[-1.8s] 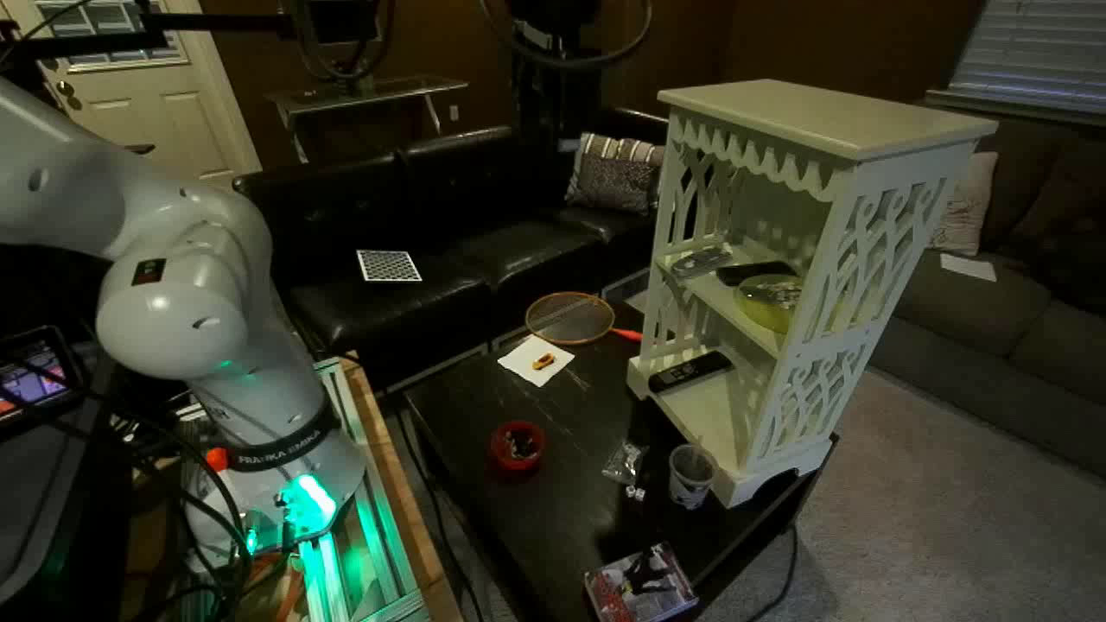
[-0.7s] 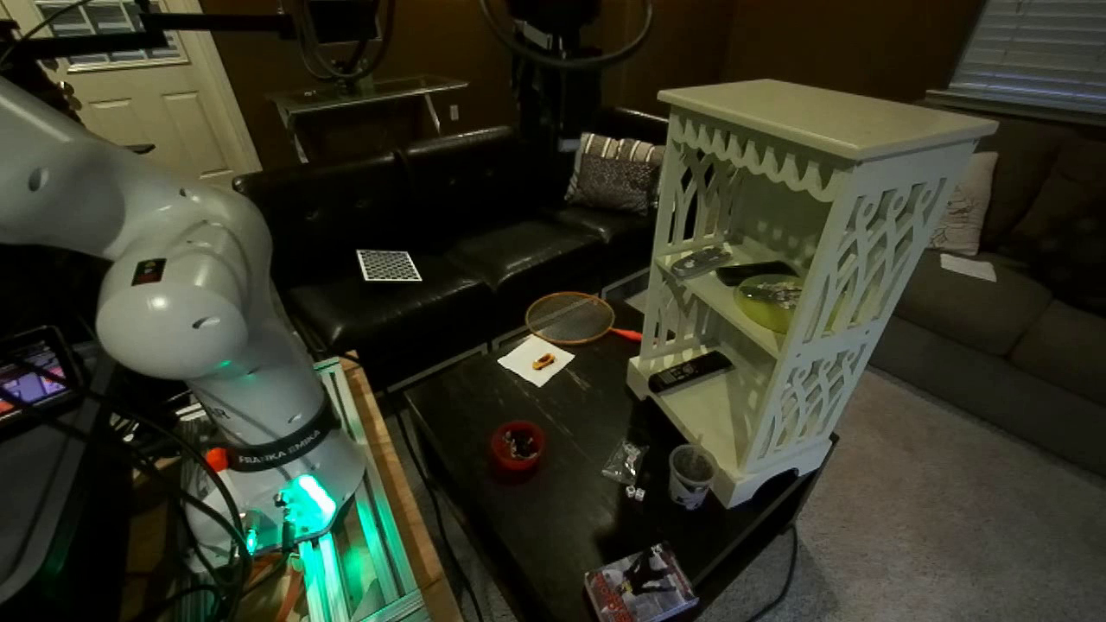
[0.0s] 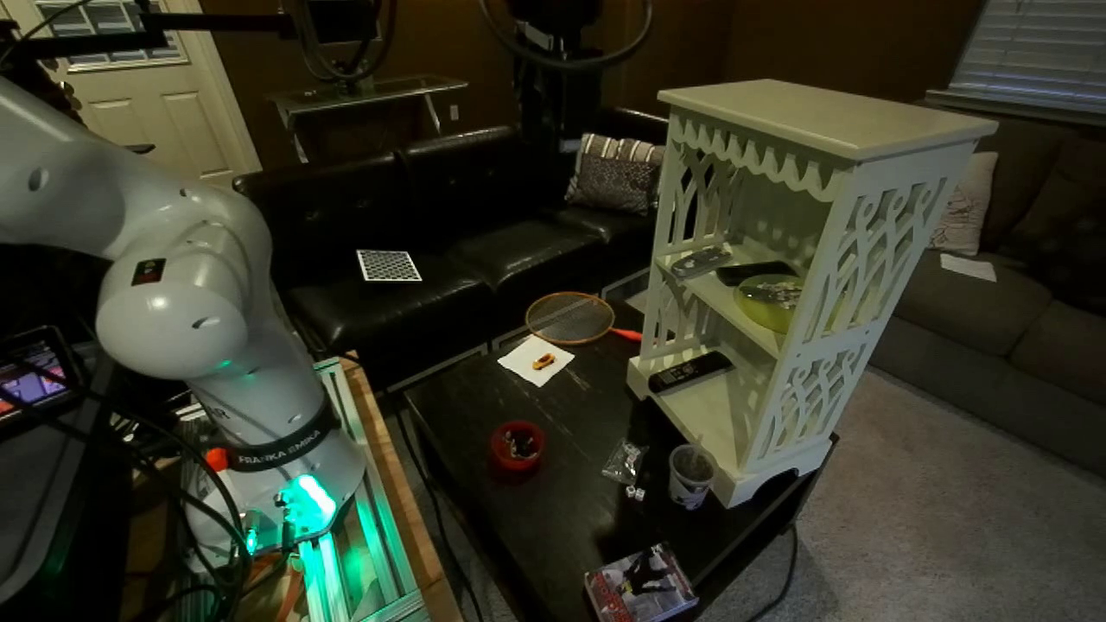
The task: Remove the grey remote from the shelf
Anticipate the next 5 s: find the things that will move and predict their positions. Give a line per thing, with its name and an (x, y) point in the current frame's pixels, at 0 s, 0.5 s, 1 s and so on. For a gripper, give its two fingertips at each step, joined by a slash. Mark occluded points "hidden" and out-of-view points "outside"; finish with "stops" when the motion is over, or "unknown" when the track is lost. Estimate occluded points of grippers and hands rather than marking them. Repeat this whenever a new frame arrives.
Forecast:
gripper: (567, 174)/(538, 144) (569, 219)/(544, 187) (553, 235)/(528, 202) (601, 220)/(578, 189) (623, 240)/(596, 221) (635, 239)/(608, 219) (657, 250)/(628, 227) (654, 263)/(624, 240) (676, 263)/(648, 238) (660, 265)/(634, 243) (676, 267)/(649, 246)

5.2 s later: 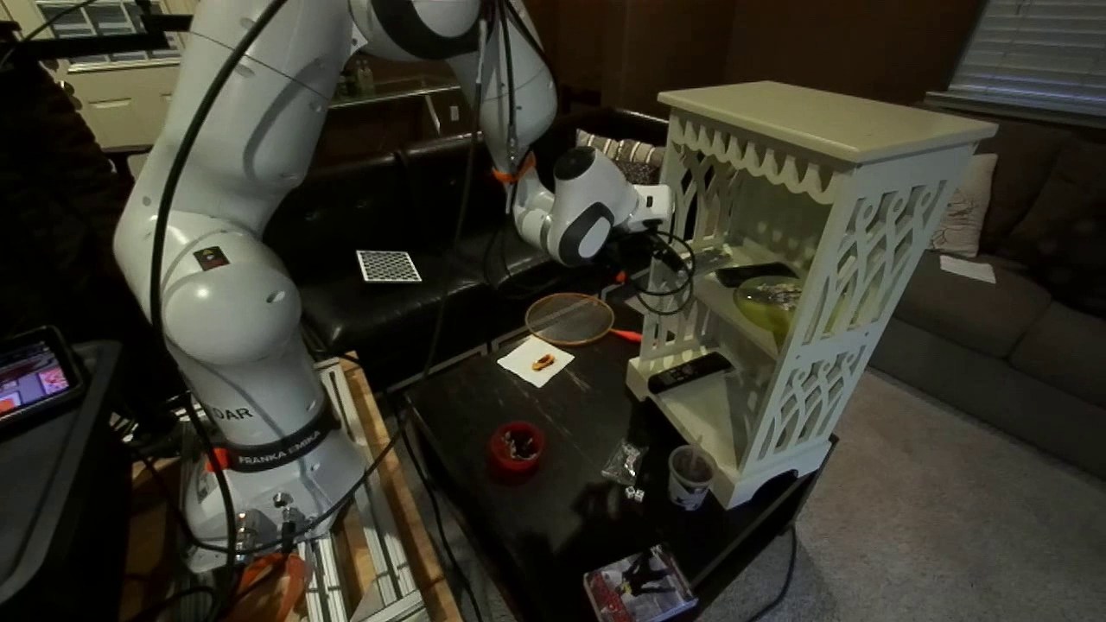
grey remote: (700, 261) (700, 261) (698, 261) (690, 256) (652, 276) (611, 301) (569, 332) (564, 335) (560, 339) (555, 344) (556, 352)
gripper: (679, 265)/(652, 244) (691, 269)/(665, 249) (687, 270)/(674, 260) (681, 265)/(668, 255) (665, 286)/(652, 275) (590, 320)/(577, 309) (542, 360)/(531, 347) (566, 344)/(555, 328) (576, 352)/(563, 339) (530, 360)/(513, 349) (524, 367)/(508, 357)

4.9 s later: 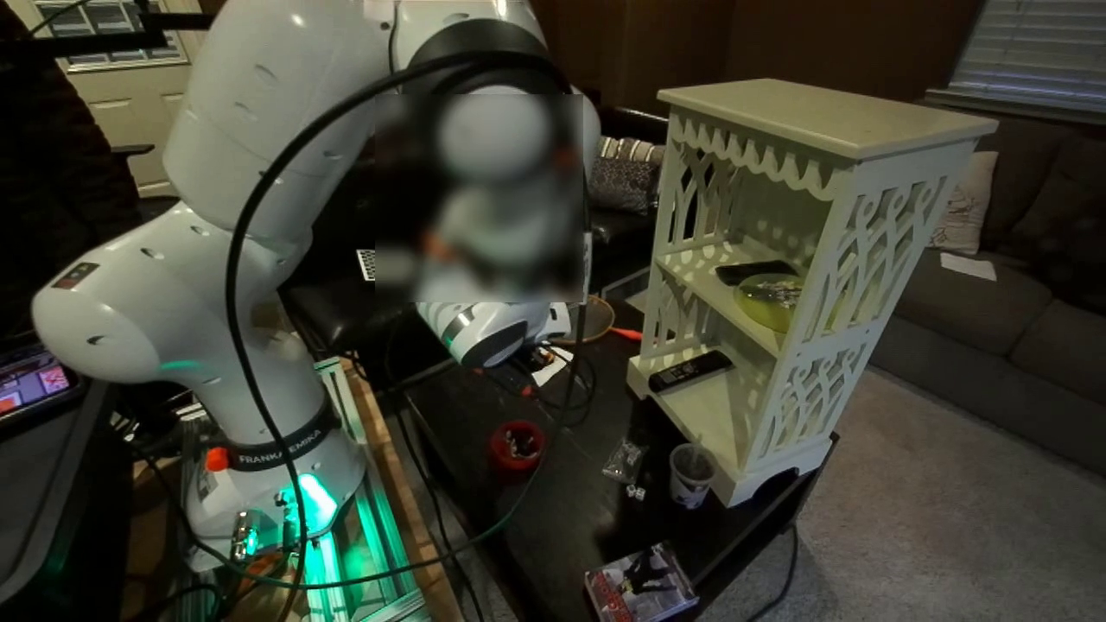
grey remote: (551, 352) (571, 351) (570, 358) (562, 366) (559, 379) (557, 393) (563, 400) (560, 410) (560, 420) (560, 430) (562, 436)
gripper: (522, 368)/(506, 357) (564, 367)/(547, 359) (563, 370)/(545, 366) (542, 371)/(524, 367) (551, 394)/(532, 392) (526, 418)/(507, 416) (536, 425)/(517, 422) (530, 432)/(511, 430) (527, 444)/(508, 442) (532, 457)/(513, 453) (530, 466)/(496, 457)

